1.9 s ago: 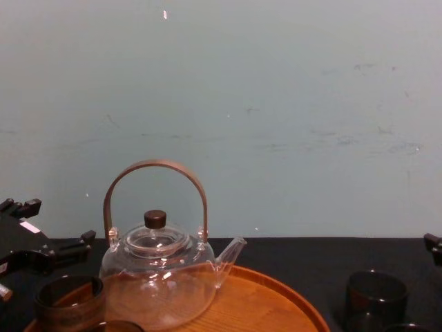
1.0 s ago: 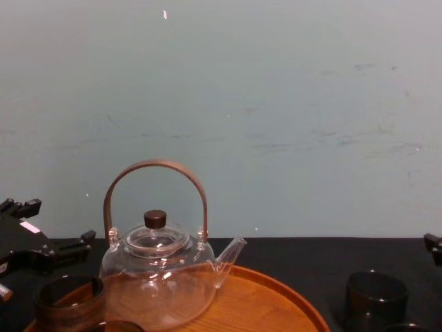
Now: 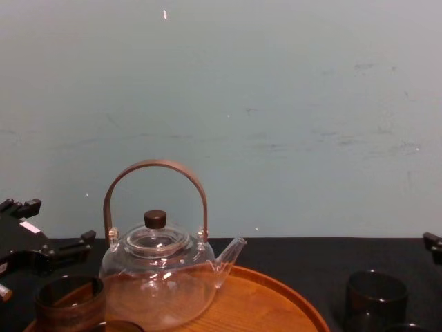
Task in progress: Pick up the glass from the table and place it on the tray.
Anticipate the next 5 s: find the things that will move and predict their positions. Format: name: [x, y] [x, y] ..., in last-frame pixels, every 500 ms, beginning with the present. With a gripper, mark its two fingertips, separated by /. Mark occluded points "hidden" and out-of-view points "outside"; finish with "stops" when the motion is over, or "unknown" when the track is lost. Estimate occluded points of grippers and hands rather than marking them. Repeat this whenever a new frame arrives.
right gripper: [425, 239]/[441, 209] [428, 237]/[441, 207] outside outside outside outside outside outside [399, 331]/[418, 328] [398, 331]/[415, 327] [395, 331]/[413, 324]

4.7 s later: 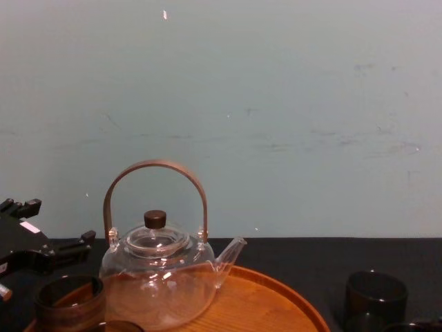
smoky glass cup: [407, 330] [409, 328] [405, 325] [361, 318] [295, 318] [249, 324] [236, 328] stops
right gripper: [396, 331]/[414, 327] [394, 331]/[413, 323] [386, 331]/[406, 311] [338, 330]/[361, 284] [273, 330]/[294, 285] [231, 331]/[249, 302] [221, 331]/[238, 317] [221, 331]/[238, 325] [222, 331]/[239, 331] [227, 331]/[244, 328] [239, 331]/[256, 326]

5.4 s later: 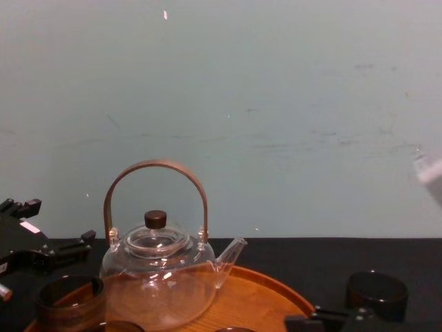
right gripper: [269, 331]/[287, 325] [325, 331]/[344, 304] [353, 331]/[372, 299] [382, 331]/[399, 295] [405, 309]/[440, 276] [394, 320]/[430, 289] [377, 316]/[413, 286] [357, 314]/[393, 284] [346, 312]/[382, 282] [344, 311]/[380, 282] [346, 308]/[381, 280]

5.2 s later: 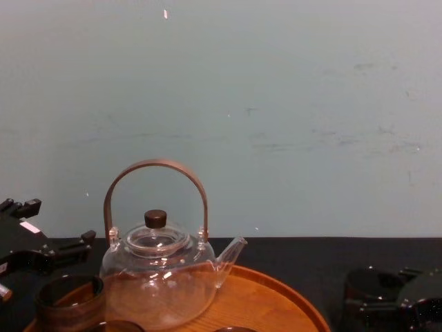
smoky glass cup: [374, 302] [371, 265] [340, 259] [302, 261] [276, 269] [270, 286] [269, 297] [268, 304] [267, 307] stops
right gripper: [347, 307]/[381, 279] [344, 268]/[378, 240] [315, 264]/[346, 232] [278, 267]/[307, 232] [252, 277]/[279, 240] [245, 294]/[272, 256] [243, 305]/[271, 268] [242, 313]/[270, 276] [241, 317]/[270, 279] [241, 321]/[271, 282] [253, 322]/[282, 280]

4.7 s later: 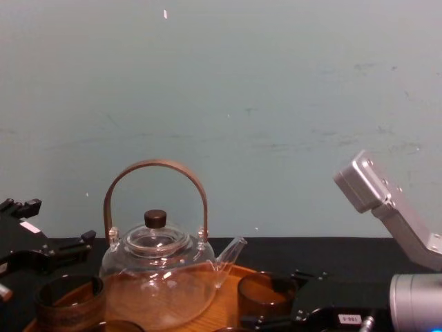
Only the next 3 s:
right gripper: [242, 324]/[272, 284] [260, 321]/[289, 278] [292, 309]/[321, 267] [345, 284]/[379, 246] [396, 263]/[434, 229] [412, 282]/[441, 247] [412, 291]/[441, 256]

